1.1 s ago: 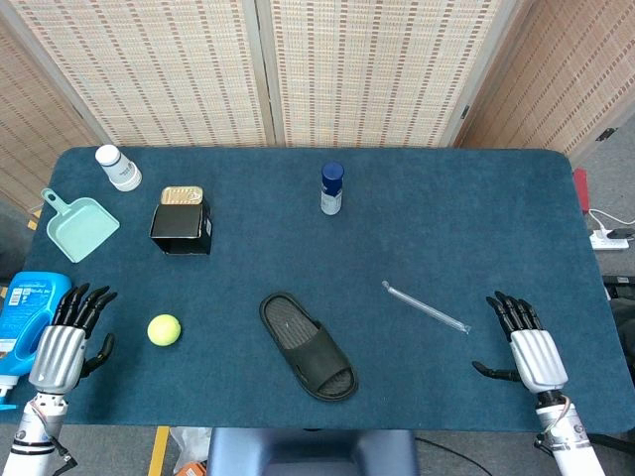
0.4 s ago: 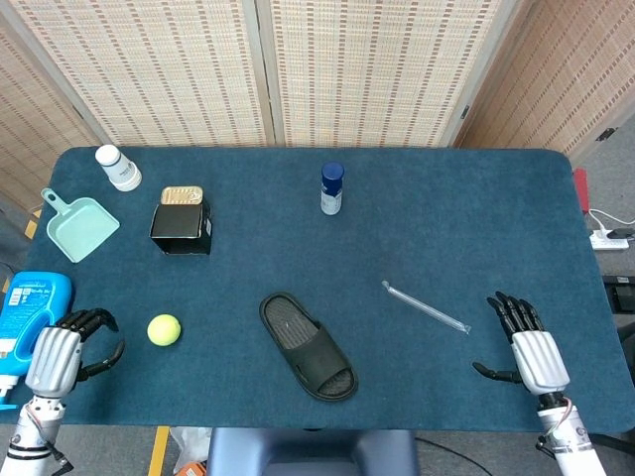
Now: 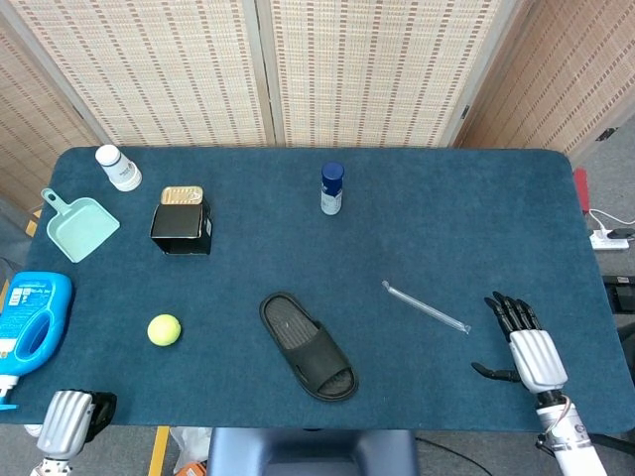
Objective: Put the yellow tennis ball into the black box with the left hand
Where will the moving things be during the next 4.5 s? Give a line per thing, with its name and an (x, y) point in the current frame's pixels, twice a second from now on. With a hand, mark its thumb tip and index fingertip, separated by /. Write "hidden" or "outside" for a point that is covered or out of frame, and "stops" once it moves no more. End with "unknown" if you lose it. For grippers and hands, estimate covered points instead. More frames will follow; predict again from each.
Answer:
yellow tennis ball: (164, 330) (164, 330) (164, 330) (164, 325) (165, 310) (169, 286) (182, 241) stops
left robot hand: (107, 402)/(107, 411) (157, 396)/(155, 405) (170, 374)/(168, 382) (179, 354)/(176, 362) (177, 332)/(174, 340) (182, 306)/(179, 312) (189, 269)/(189, 239) (202, 279)/(199, 248) (187, 285)/(183, 252) (142, 308)/(135, 271)
human hand: outside (21, 149)/(16, 162) (26, 139)/(23, 152) (20, 129)/(19, 139) outside outside outside outside outside outside

